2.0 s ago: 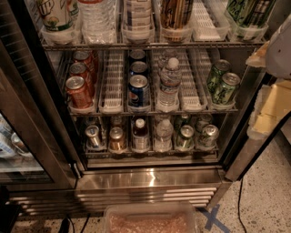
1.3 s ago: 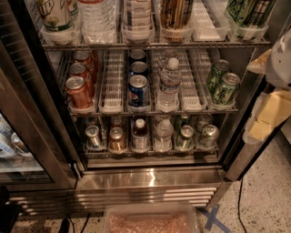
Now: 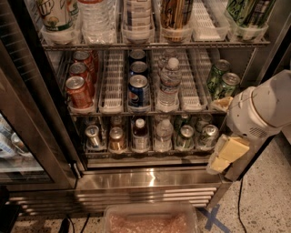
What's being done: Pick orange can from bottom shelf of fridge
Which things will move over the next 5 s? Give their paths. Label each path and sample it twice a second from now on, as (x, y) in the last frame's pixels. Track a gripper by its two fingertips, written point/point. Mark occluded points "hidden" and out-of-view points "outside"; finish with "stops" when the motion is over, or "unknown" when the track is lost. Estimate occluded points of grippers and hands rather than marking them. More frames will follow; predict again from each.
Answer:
robot gripper: (211, 105)/(209, 172) (203, 112)/(199, 180) (185, 120)/(178, 187) (169, 125)/(160, 191) (160, 126)/(150, 192) (155, 132)/(141, 197) (146, 139)/(129, 199) (144, 141)/(125, 197) (142, 142)/(120, 195) (142, 143)/(116, 191) (141, 144)/(112, 186)

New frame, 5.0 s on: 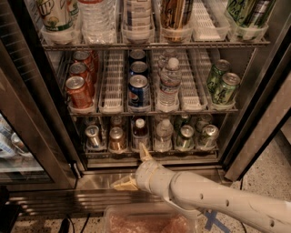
robot gripper: (141, 144)/(112, 186) (141, 144)/(110, 185) (140, 145)/(106, 182) (137, 145)/(99, 179) (139, 147)/(97, 175) (137, 147)/(98, 173) (130, 146)/(99, 167) (127, 145)/(101, 160) (128, 143)/(100, 157) (128, 142)/(100, 155) (127, 140)/(102, 151)

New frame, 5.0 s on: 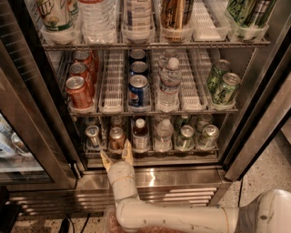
orange can: (117, 139) (117, 139) (117, 139) (117, 139) (117, 139) (117, 139) (116, 139) (116, 139) (116, 138) (115, 136) (111, 135)
robot gripper: (127, 140)/(102, 151) (128, 139)/(104, 148) (129, 137)/(106, 145) (128, 135)/(105, 142) (127, 134)/(105, 140) (127, 133)/(106, 139) (126, 132)/(106, 138) (126, 132)/(106, 138) (126, 132)/(106, 137) (125, 130)/(104, 134) (121, 129)/(100, 135)

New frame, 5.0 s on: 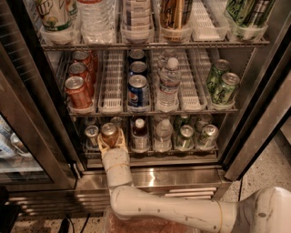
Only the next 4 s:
orange can: (111, 135) (116, 138) (122, 143) (138, 140) (143, 141) (144, 146) (148, 157) (159, 158) (164, 156)
orange can: (117, 127) (118, 132) (117, 138) stops
robot gripper: (121, 129)/(100, 135) (126, 131)/(105, 141) (133, 136)/(111, 150) (147, 133)/(128, 148) (152, 134)/(133, 149) (154, 139)/(134, 155) (157, 150)/(137, 167) (167, 150)/(148, 169) (171, 147)/(154, 168)

